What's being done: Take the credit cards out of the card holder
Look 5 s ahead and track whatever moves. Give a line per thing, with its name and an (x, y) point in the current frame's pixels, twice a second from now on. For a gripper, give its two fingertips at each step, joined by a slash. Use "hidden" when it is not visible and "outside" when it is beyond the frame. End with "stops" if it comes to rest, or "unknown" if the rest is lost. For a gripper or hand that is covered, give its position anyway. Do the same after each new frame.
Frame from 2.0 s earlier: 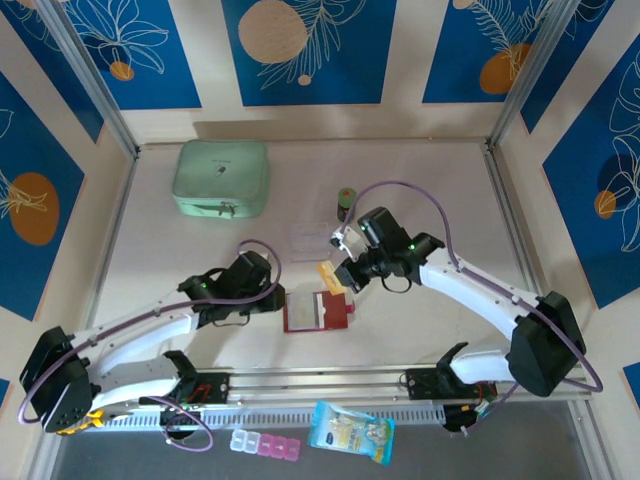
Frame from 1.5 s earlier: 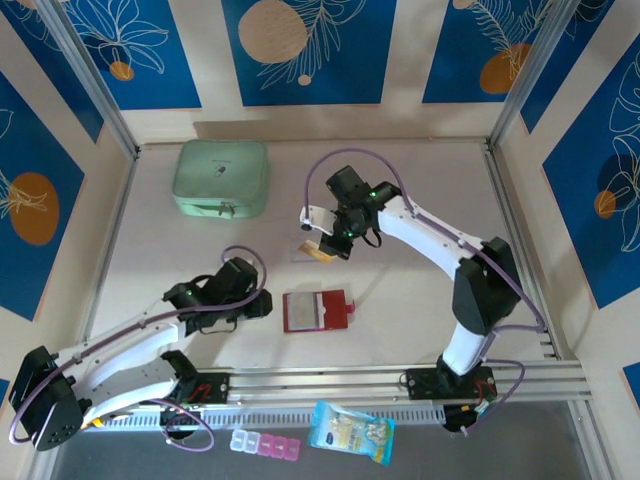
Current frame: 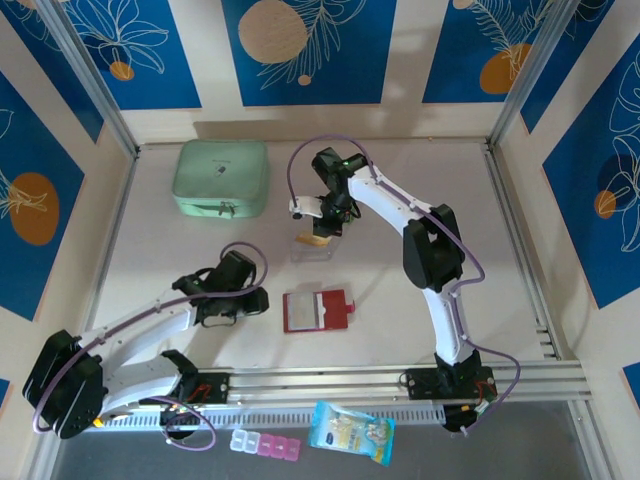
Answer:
gold credit card: (313, 239) (314, 248) (315, 255) stops
robot's left gripper: (251, 305)/(263, 303) (250, 303)/(262, 301) (252, 303)/(263, 300) (254, 302)/(266, 299) (266, 297)/(276, 295) (273, 300)/(282, 298) (276, 311)/(284, 308) (281, 312)/(286, 310) (285, 314)/(287, 313) stops
robot's right gripper: (317, 235)/(317, 235) (316, 245)/(316, 244) (318, 254)/(318, 250) (317, 245)/(316, 240) (319, 242)/(321, 237) (316, 287)/(320, 284) (316, 309)/(321, 307) (316, 312)/(321, 312) (308, 305)/(318, 306) (306, 307)/(313, 308) (306, 308)/(313, 309)

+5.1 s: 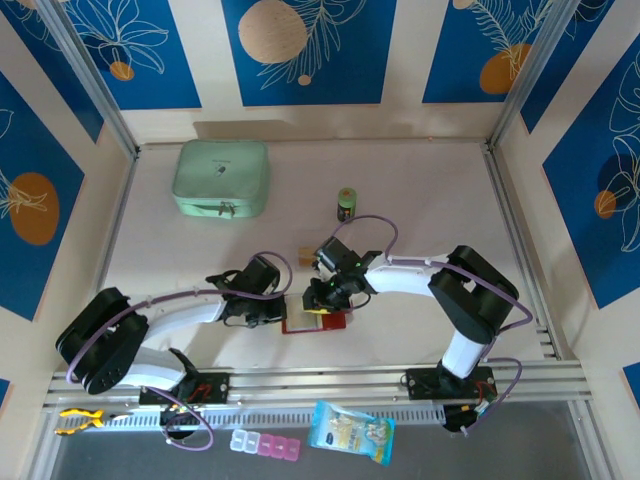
robot's left gripper: (282, 316)/(283, 316) (280, 315)/(283, 314) (288, 308)/(295, 306) (295, 308)/(301, 307) (297, 308)/(301, 307) (299, 303)/(304, 301) (311, 301)/(321, 298) (323, 301)/(335, 298) (318, 300)/(330, 297) (289, 306)/(300, 304) (285, 311)/(290, 309)
robot's right gripper: (307, 308)/(314, 309) (309, 309)/(317, 310) (310, 309)/(317, 310) (310, 310)/(317, 310) (312, 307)/(318, 308) (322, 294)/(329, 295) (342, 293)/(349, 295) (352, 292)/(358, 294) (347, 298)/(353, 300) (319, 300)/(326, 301) (309, 309)/(316, 309)

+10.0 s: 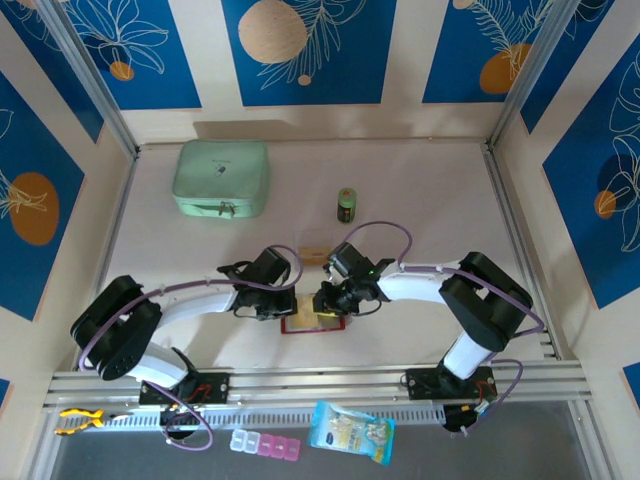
gold credit card: (307, 311) (307, 311) (308, 311) (317, 310) (326, 303) (333, 286) (328, 268) (320, 251) (319, 243) (317, 247) (315, 254)
robot's left gripper: (293, 311)/(294, 311) (293, 311)/(294, 311) (293, 312)/(294, 311) (293, 312)/(294, 311) (295, 306)/(297, 306) (291, 297)/(294, 297) (281, 299)/(285, 298) (272, 297)/(276, 296) stops
robot's right gripper: (316, 310)/(322, 311) (313, 309)/(318, 310) (315, 309)/(316, 309) (325, 306)/(326, 307) (334, 306)/(335, 306) (341, 286)/(341, 286) (335, 266)/(335, 266) (323, 245)/(323, 245) (324, 237)/(324, 237) (321, 240)/(321, 240) (322, 244)/(322, 242)

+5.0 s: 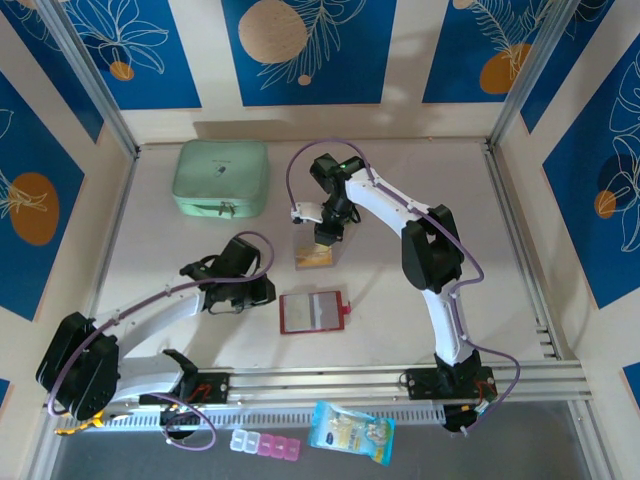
robot's left gripper: (267, 297)/(272, 296) (270, 298)/(274, 297) (275, 296)/(278, 295) (276, 300)/(279, 299) (279, 311)/(281, 310) (282, 314)/(283, 313) (280, 315)/(281, 315) stops
robot's right gripper: (322, 244)/(322, 242) (324, 246)/(324, 243) (318, 259)/(320, 257) (309, 283)/(312, 282) (312, 303)/(315, 303) (310, 306)/(315, 306) (307, 307)/(313, 307) (303, 309)/(309, 309) (302, 311)/(308, 312) (303, 312)/(311, 313) (307, 313)/(315, 313)

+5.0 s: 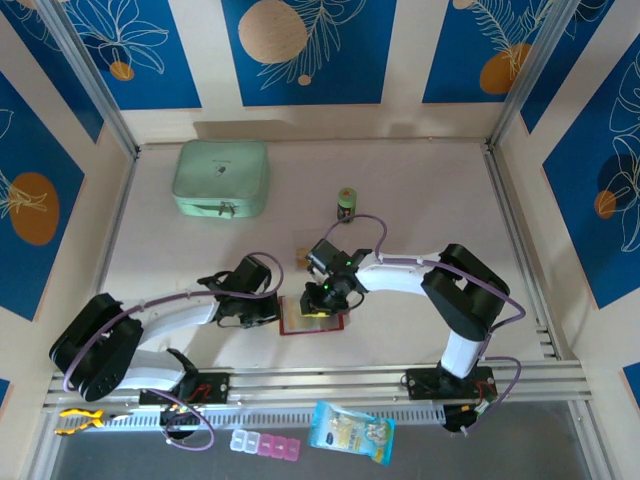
robot's left gripper: (277, 317)/(278, 317) (280, 306)/(283, 305) (287, 305)/(294, 303) (292, 310)/(299, 308) (295, 310)/(300, 308) (301, 305)/(306, 303) (311, 302)/(316, 301) (326, 302)/(332, 300) (338, 302)/(343, 301) (338, 301)/(344, 300) (319, 304)/(324, 303)
robot's right gripper: (307, 313)/(315, 313) (308, 312)/(315, 313) (309, 312)/(316, 313) (308, 312)/(316, 313) (310, 312)/(317, 313) (317, 305)/(324, 306) (331, 304)/(338, 305) (347, 299)/(354, 301) (354, 299)/(362, 301) (354, 298)/(362, 301) (344, 302)/(352, 304)

